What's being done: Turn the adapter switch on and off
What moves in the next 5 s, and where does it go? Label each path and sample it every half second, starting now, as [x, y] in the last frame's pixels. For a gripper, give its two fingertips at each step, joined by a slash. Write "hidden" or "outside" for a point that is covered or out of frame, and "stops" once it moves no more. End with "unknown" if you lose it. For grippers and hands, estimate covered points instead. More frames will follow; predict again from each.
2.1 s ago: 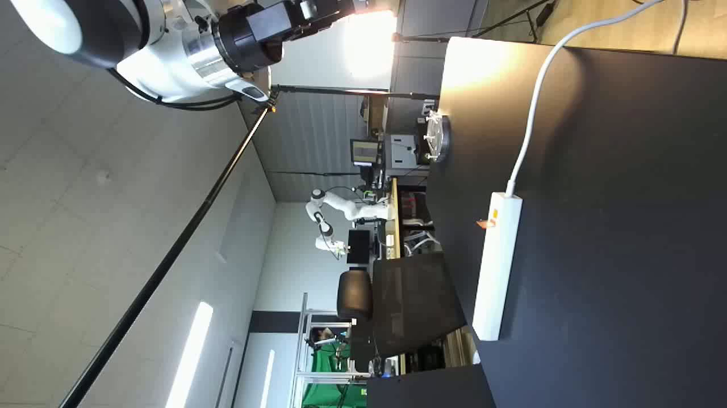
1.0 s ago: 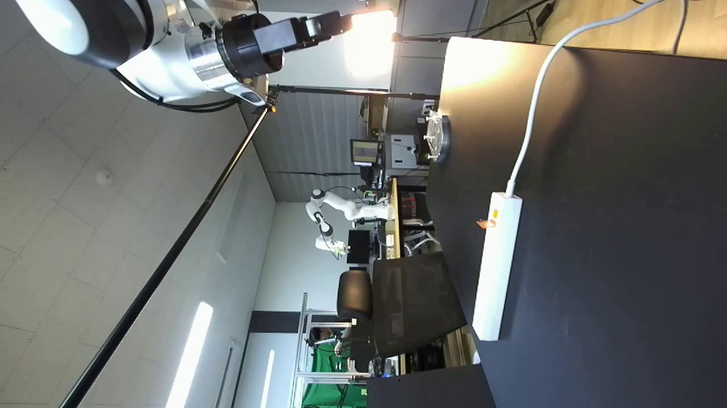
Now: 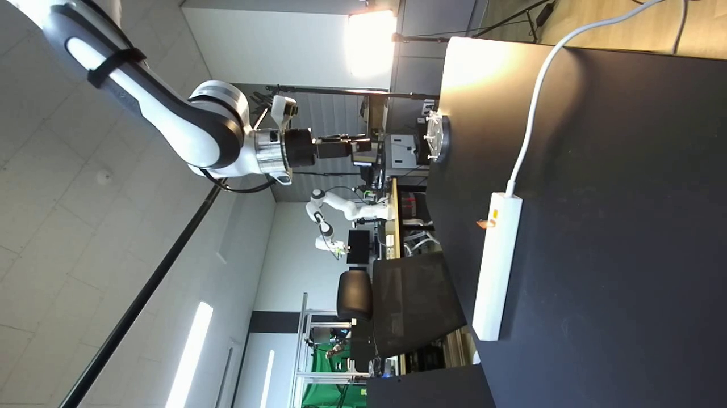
black two-finger gripper: [370, 146]/[370, 142] [367, 143]/[367, 138] [370, 147]/[370, 143] [400, 179]/[400, 176] [449, 206]/[446, 204] [457, 205]/[455, 203] [466, 203]/[464, 202] [474, 202]/[473, 201] [481, 206]/[479, 205] [489, 215]/[488, 213] [495, 220]/[493, 218]

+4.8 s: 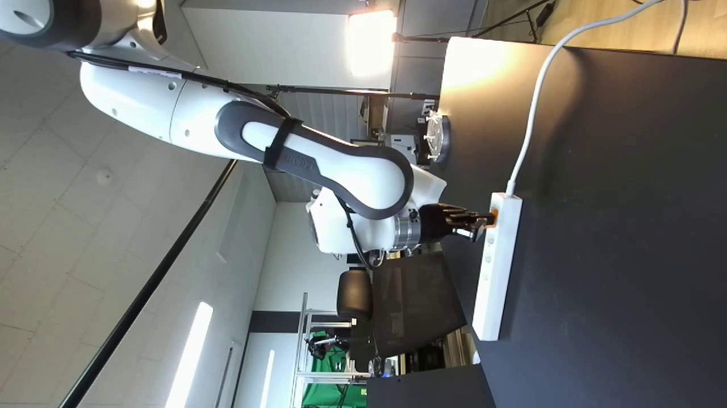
black two-finger gripper: [494, 220]/[493, 218] [495, 220]/[494, 218] [495, 219]/[494, 217] [494, 218]/[493, 216] [494, 217]/[493, 215] [496, 214]/[495, 211] [496, 214]/[495, 212] [495, 215]/[494, 212] [493, 214]/[492, 213] [491, 216]/[490, 214] [478, 222]/[477, 221]

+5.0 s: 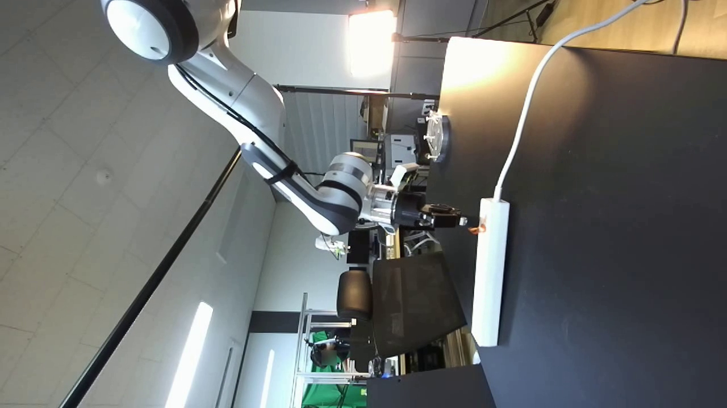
black two-finger gripper: [478, 222]/[477, 221] [455, 232]/[454, 230] [442, 227]/[441, 224] [454, 216]/[453, 214] [466, 205]/[465, 203] [476, 201]/[474, 199] [485, 212]/[484, 210] [492, 219]/[491, 217] stops

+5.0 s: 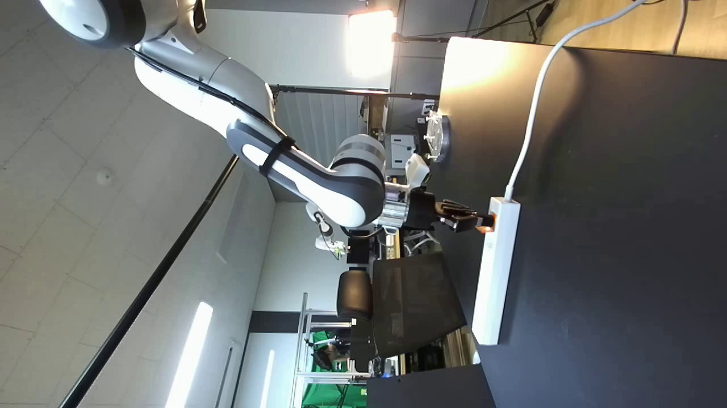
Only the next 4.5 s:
black two-finger gripper: [494, 222]/[493, 220] [495, 222]/[494, 220] [495, 221]/[494, 219] [495, 220]/[494, 218] [499, 222]/[497, 220] [502, 223]/[500, 221] [506, 222]/[503, 220] [496, 223]/[494, 221] [448, 226]/[446, 224] [435, 228]/[433, 226]

